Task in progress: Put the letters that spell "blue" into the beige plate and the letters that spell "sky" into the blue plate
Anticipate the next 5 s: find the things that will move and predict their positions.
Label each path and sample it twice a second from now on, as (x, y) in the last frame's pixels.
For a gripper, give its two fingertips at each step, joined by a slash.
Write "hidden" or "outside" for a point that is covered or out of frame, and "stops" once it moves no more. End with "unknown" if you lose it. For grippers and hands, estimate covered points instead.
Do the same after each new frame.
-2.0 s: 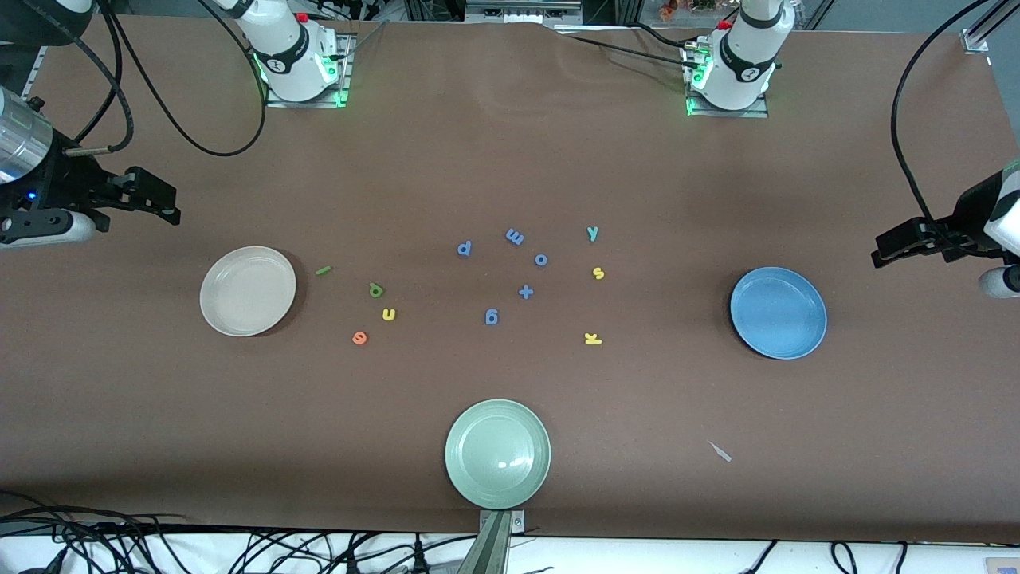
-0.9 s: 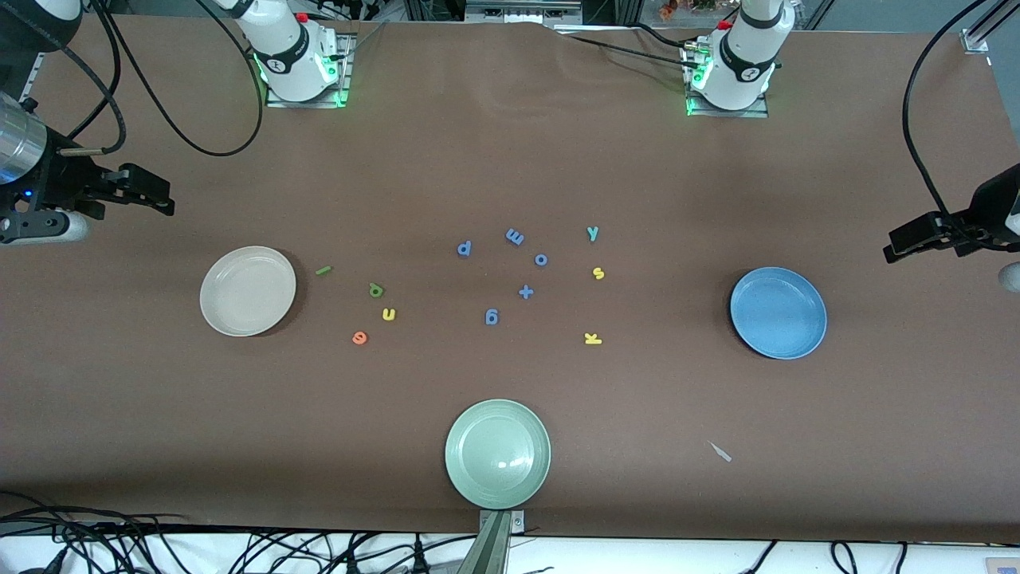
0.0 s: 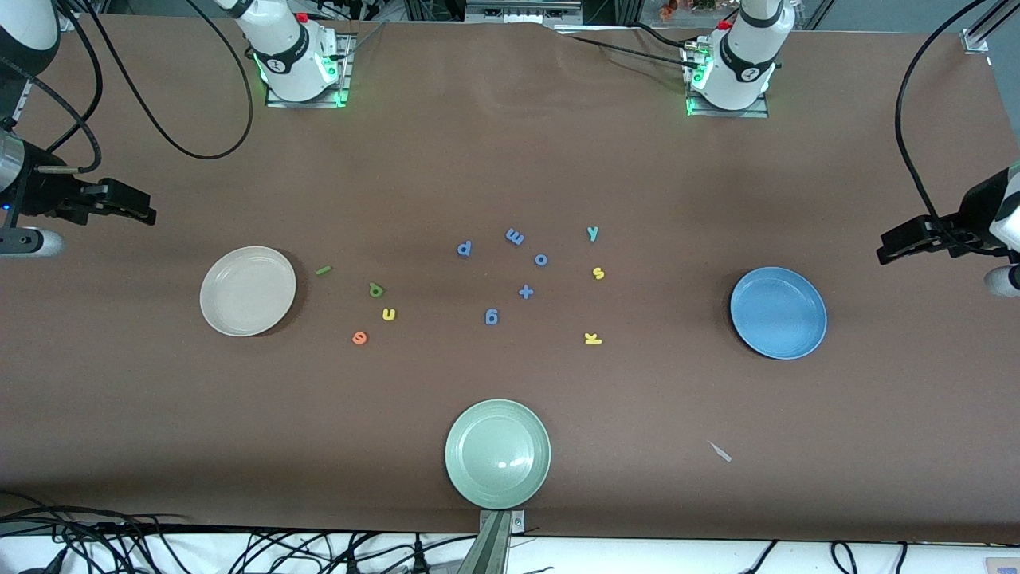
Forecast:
robot's left gripper: (881, 257)/(946, 251) (877, 259)/(942, 253) (869, 261)/(933, 255) (864, 263)/(928, 259) (864, 266)/(929, 261) (863, 266)/(928, 261) (859, 266)/(923, 262) stops
robot's right gripper: (90, 219)/(152, 219) (91, 219)/(152, 219) (94, 219)/(155, 218) (101, 225)/(161, 224) (105, 229)/(165, 228) (101, 226)/(161, 225) (99, 227)/(160, 226) (99, 227)/(160, 226) (125, 242)/(183, 242) (174, 273)/(229, 276) (199, 285)/(251, 288)

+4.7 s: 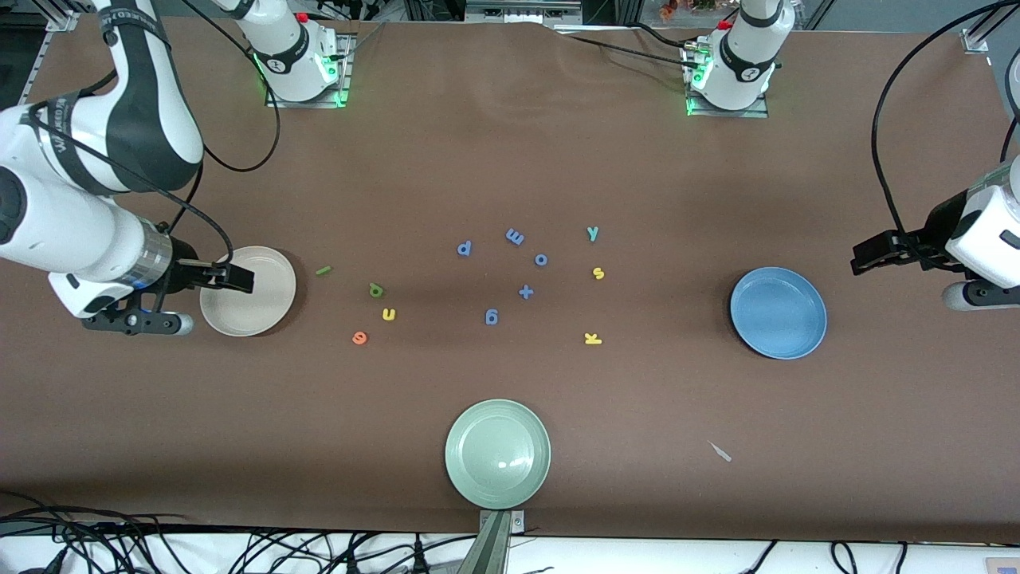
robot's left gripper: (855, 268)/(919, 263) (854, 268)/(918, 264) (848, 274)/(911, 270) (846, 274)/(908, 271) (787, 290)/(844, 281) (672, 319)/(717, 299) (616, 324)/(650, 298) (594, 301)/(624, 277) (591, 296)/(619, 274) (592, 294)/(618, 274) (583, 287)/(609, 268)
robot's right gripper: (195, 283)/(248, 287) (199, 285)/(251, 288) (198, 285)/(250, 288) (199, 284)/(250, 288) (237, 294)/(283, 301) (278, 285)/(316, 298) (287, 267)/(321, 287) (297, 262)/(329, 284) (305, 267)/(335, 288) (311, 271)/(335, 287) (319, 276)/(329, 283)

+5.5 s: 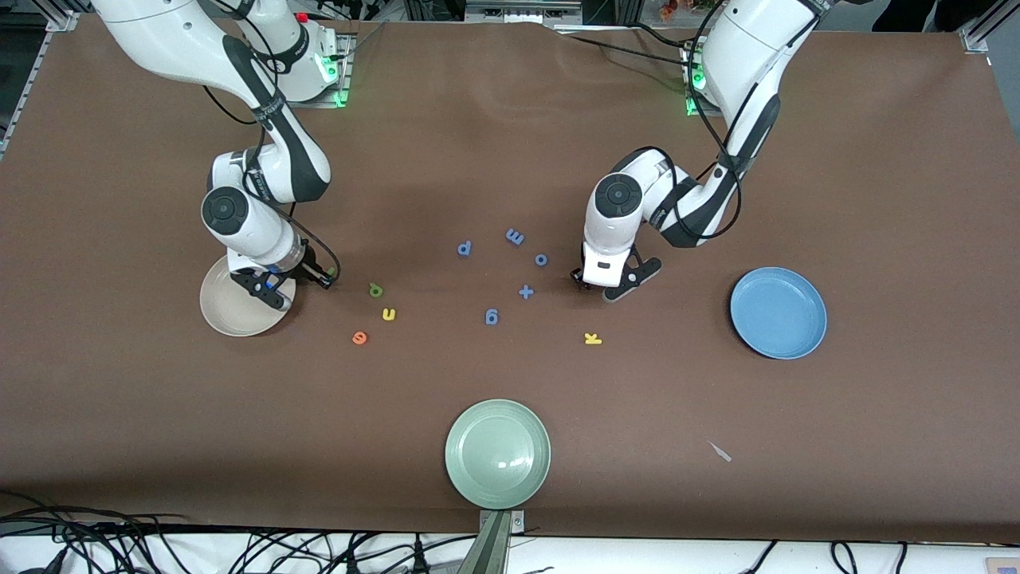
robot's left gripper: (586, 285)/(610, 269) (587, 284)/(606, 272) (591, 282)/(600, 277) (623, 291)/(631, 285) (718, 311)/(728, 305) (757, 313)/(766, 308) (756, 313)/(771, 305) (724, 320)/(752, 301) (655, 331)/(676, 305) (616, 339)/(633, 304) (601, 347)/(616, 314)
robot's right gripper: (322, 280)/(325, 281) (304, 281)/(307, 283) (249, 293)/(255, 296) (253, 291)/(282, 304) (318, 321)/(345, 338) (325, 337)/(352, 354) (335, 333)/(363, 350) (343, 336)/(369, 353) (350, 338)/(369, 350) (354, 340)/(366, 347) (347, 338)/(358, 345)

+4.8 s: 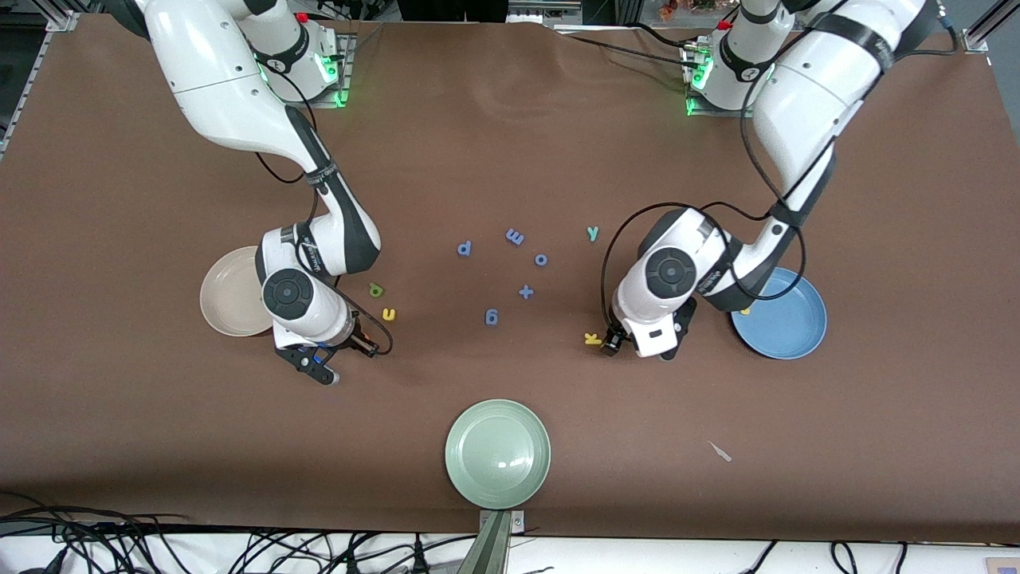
yellow letter k: (593, 338) (593, 338) hidden hidden hidden hidden hidden (706, 357) (748, 335) (762, 314) (763, 309)
robot's left gripper: (606, 344)/(621, 311) (599, 352)/(611, 319) (590, 358)/(601, 326) (586, 352)/(594, 330) (588, 351)/(594, 332) (591, 347)/(595, 338) (629, 365)/(631, 354) (707, 366)/(710, 355) (754, 341)/(758, 331) (766, 317)/(771, 309) (764, 320)/(779, 296)
robot's right gripper: (355, 340)/(365, 347) (299, 338)/(311, 343) (231, 313)/(245, 317) (269, 310)/(290, 319) (356, 320)/(374, 333) (379, 320)/(396, 334) (388, 314)/(405, 328) (381, 306)/(398, 320) stops

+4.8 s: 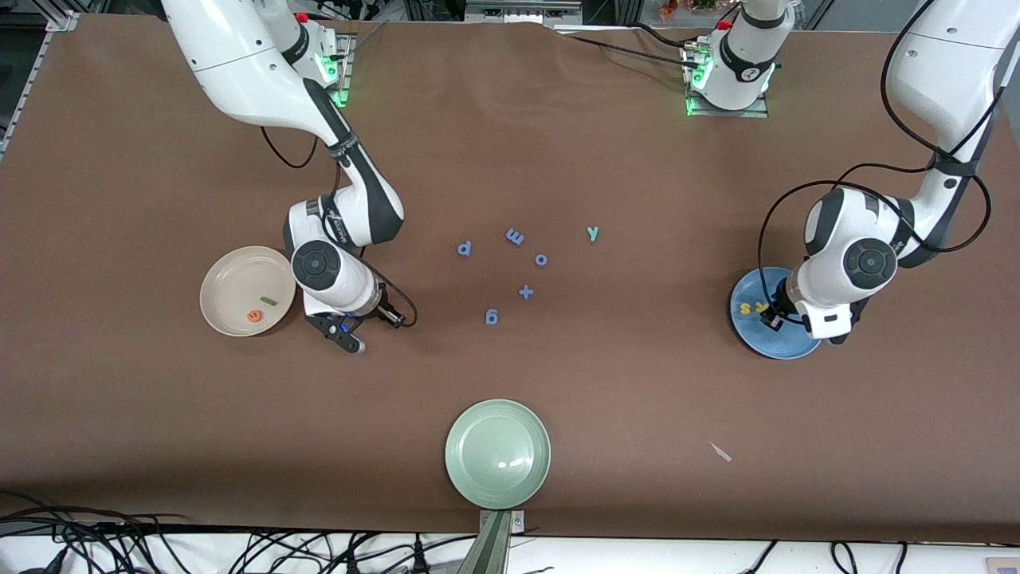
robot's left gripper: (765, 316)/(775, 300) (749, 322)/(766, 295) (667, 289)/(687, 263) (604, 259)/(628, 239) (598, 251)/(624, 239) (586, 240)/(610, 230) (589, 238)/(605, 232) (587, 237)/(603, 232) (586, 235)/(601, 230) (590, 236)/(598, 233) (598, 241)/(602, 239)
robot's right gripper: (379, 307)/(395, 319) (382, 310)/(394, 318) (369, 312)/(380, 319) (275, 304)/(288, 309) (229, 276)/(254, 283) (281, 273)/(311, 286) (344, 280)/(371, 295) (343, 281)/(370, 296) (342, 281)/(369, 296) (361, 285)/(387, 301) (364, 286)/(389, 301)

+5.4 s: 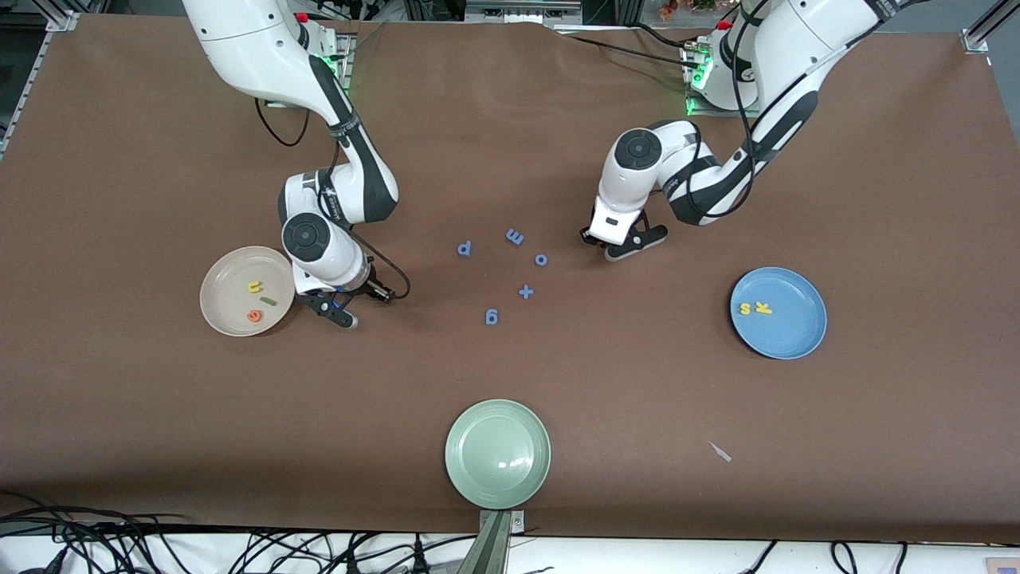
robot's left gripper: (602, 244)/(607, 242) (640, 268)/(644, 266) (743, 293)/(748, 291) (774, 307)/(779, 305) (765, 308)/(787, 297) (773, 321)/(812, 300) (870, 317)/(918, 292) (950, 290)/(1007, 268) (950, 266)/(1012, 248) (913, 220)/(983, 209) (897, 201)/(965, 192)
robot's right gripper: (367, 288)/(383, 297) (332, 288)/(346, 294) (238, 286)/(255, 290) (229, 283)/(257, 290) (210, 291)/(245, 297) (116, 276)/(176, 283) (72, 237)/(132, 239) (64, 210)/(128, 210) (72, 211)/(136, 209) (72, 207)/(136, 206) (84, 208)/(147, 206)

